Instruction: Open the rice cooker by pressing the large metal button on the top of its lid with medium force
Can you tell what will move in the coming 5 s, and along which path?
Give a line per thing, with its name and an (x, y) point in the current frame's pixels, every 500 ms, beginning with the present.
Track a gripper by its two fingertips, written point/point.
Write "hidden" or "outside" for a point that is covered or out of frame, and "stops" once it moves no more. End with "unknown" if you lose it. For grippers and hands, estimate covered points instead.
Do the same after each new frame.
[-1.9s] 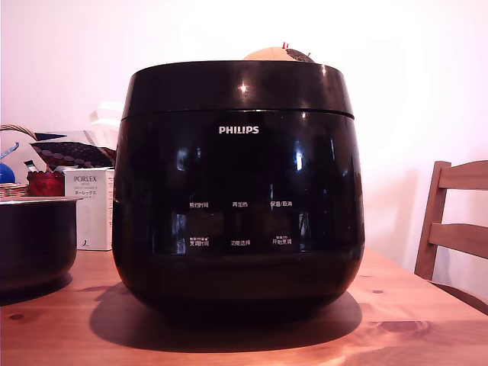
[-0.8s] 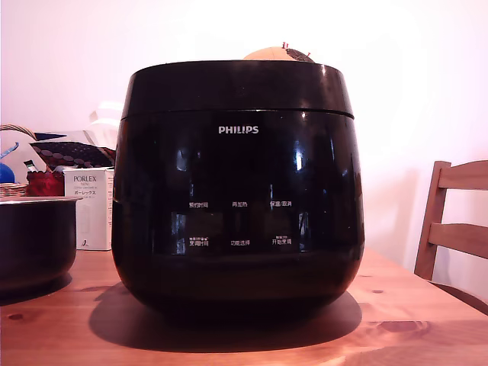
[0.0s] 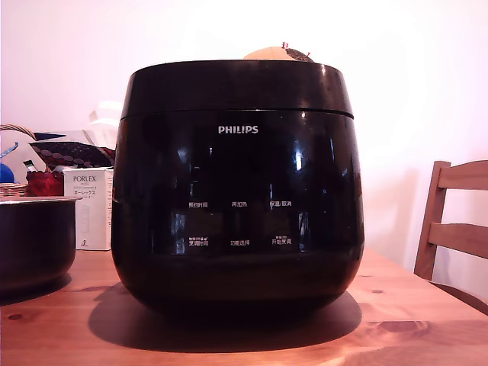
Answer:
black robot gripper: outside outside outside outside outside outside (236, 3)/(232, 6) (247, 17)/(242, 25) (252, 44)/(246, 49) (253, 60)/(247, 65) (252, 64)/(247, 68)

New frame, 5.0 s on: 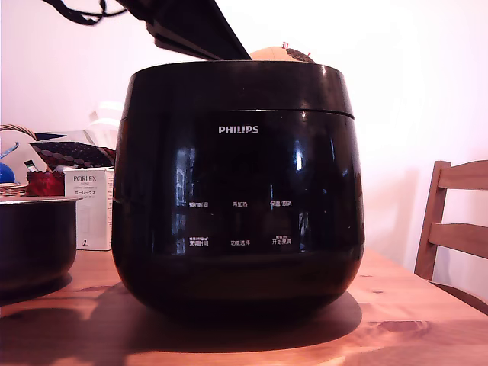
black Philips rice cooker: (239, 191) (239, 191) (239, 191) (239, 191) (246, 191) (248, 189) (249, 188) (249, 188) (249, 176) (248, 164) (247, 162)
black robot gripper: (252, 64)/(247, 69) (253, 65)/(248, 69) (248, 67)/(243, 72) (255, 69)/(249, 74) (267, 71)/(261, 75) (264, 69)/(258, 73) (261, 68)/(255, 72) (250, 70)/(244, 75) (223, 45)/(217, 50) (199, 13)/(193, 19) outside

